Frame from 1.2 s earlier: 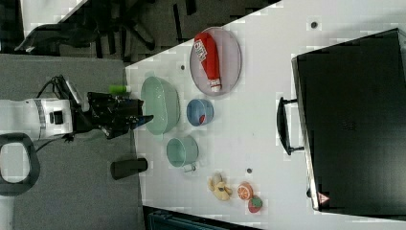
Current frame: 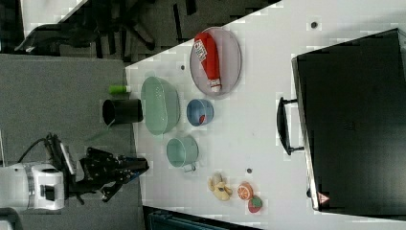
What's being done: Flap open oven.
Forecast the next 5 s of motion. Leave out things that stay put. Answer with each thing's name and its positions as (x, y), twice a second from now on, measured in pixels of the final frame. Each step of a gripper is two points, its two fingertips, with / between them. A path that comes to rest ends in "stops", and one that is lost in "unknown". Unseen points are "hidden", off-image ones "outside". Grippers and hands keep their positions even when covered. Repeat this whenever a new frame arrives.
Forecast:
oven door with black handle: (301, 125) (301, 125) (301, 125) (301, 125) (301, 125) (301, 125) (301, 125) (294, 125) (290, 124) stops
robot gripper: (148, 167)/(146, 160) (186, 158)/(182, 152) (223, 149)/(217, 144) (261, 139)/(255, 136) (292, 130)/(290, 128) (296, 130)/(294, 128) (299, 130)/(297, 128) (291, 129)/(289, 127) (283, 129)/(281, 127) (279, 130)/(278, 128) (276, 132)/(274, 130)

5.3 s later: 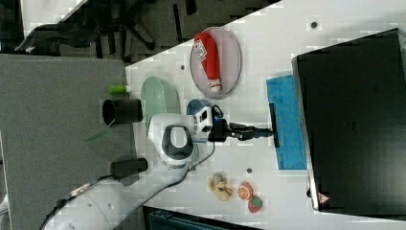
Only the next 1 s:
robot gripper: (273, 133)/(272, 131) (223, 130)/(221, 126) (177, 127)/(174, 122)

